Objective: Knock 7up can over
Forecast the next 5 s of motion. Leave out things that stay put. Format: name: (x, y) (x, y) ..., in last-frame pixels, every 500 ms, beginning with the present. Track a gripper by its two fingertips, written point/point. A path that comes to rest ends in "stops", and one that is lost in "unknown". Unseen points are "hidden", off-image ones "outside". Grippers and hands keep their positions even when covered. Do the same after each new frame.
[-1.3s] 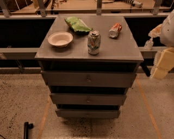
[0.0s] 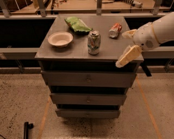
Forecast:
silver and green 7up can: (94, 43) (94, 43) (94, 43) (94, 43) (94, 43) (94, 43) (92, 42) (91, 38) (93, 32) (95, 31) (97, 33)
robot gripper: (117, 65)/(123, 35) (111, 61)/(119, 33) (105, 58)/(116, 31) (100, 55)/(111, 31) (94, 55)/(105, 34) (91, 50)/(99, 38) (89, 48)/(96, 38) (89, 46)/(94, 35) (93, 40)/(96, 28) (97, 39)/(98, 29) (99, 41)/(100, 31)

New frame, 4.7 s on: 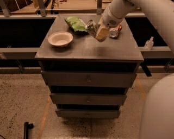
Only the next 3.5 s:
silver and green 7up can: (96, 31) (97, 35) (99, 39) (99, 40) (99, 41) (95, 43) stops
robot gripper: (98, 39)/(99, 29) (99, 42)/(100, 32) (101, 46)/(102, 35) (102, 47)/(102, 36) (101, 48)/(102, 37) (101, 51)/(102, 33) (102, 50)/(104, 31) (104, 49)/(107, 30)

